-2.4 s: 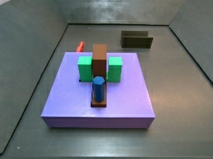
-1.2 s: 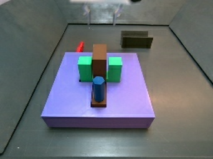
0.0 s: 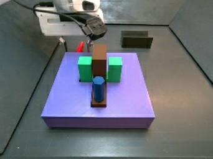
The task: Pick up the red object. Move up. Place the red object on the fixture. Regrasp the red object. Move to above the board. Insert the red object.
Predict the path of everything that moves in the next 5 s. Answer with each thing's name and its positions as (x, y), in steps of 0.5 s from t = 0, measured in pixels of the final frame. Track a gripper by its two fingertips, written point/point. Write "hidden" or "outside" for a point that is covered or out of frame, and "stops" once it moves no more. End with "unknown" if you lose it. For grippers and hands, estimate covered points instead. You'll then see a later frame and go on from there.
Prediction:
red peg: (80, 48) (80, 48) (80, 48) (76, 48) (74, 48) (74, 48) (74, 48) (77, 42) (81, 35) (85, 28) (97, 24)
gripper: (88, 52)/(66, 52) (85, 54)/(64, 54) (84, 57)/(63, 57) (80, 57)/(67, 57) (78, 56)/(68, 56) (77, 57)/(68, 57) (77, 57)/(67, 57) (75, 46)/(65, 46) (78, 40)/(68, 40) (89, 33)/(79, 34) (102, 29)/(92, 30)

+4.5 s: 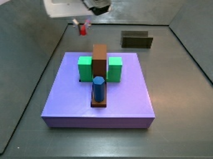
red peg: (85, 28) (97, 24) (108, 20) (118, 18) (126, 16) (135, 15) (143, 14) (144, 21) (141, 29) (140, 32) (140, 34)
gripper: (89, 33)/(79, 34) (102, 29)/(92, 30) (114, 25)/(104, 26) (124, 21)/(115, 23) (131, 21)/(121, 23) (141, 16)/(131, 18) (150, 14)/(139, 16) (152, 18)/(142, 20) (149, 26)/(138, 28) (146, 32)/(136, 34) (153, 30)/(131, 34)

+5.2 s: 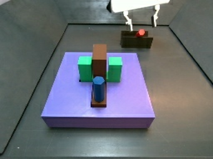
gripper: (154, 26)/(132, 30) (155, 20)/(133, 26) (162, 19)/(139, 25) (164, 16)/(141, 20) (162, 15)/(139, 17) (156, 21)/(134, 22) (155, 24)/(133, 26) (153, 28)/(131, 31) (150, 34)/(129, 37) (150, 33)/(129, 36) (146, 34)/(133, 35)

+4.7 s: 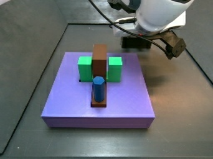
red peg: (140, 34) (140, 34) (140, 33) (141, 33) (143, 21) (146, 4) hidden hidden hidden (105, 0) (107, 5)
gripper: (150, 33)/(129, 36) (144, 34)/(134, 35) (145, 33)/(135, 34) (146, 34)/(136, 35) (146, 30)/(136, 31) outside outside outside outside outside outside

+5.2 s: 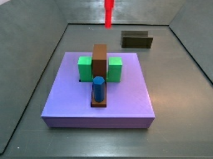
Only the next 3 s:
red peg: (109, 7) (107, 31) (103, 41) (101, 41) (99, 43) (100, 47) (100, 51)
gripper: outside (114, 24)/(99, 23) (110, 35)/(96, 34) (110, 35)/(96, 34) (105, 36)/(92, 35) (106, 43)/(93, 41) (107, 47)/(94, 45)

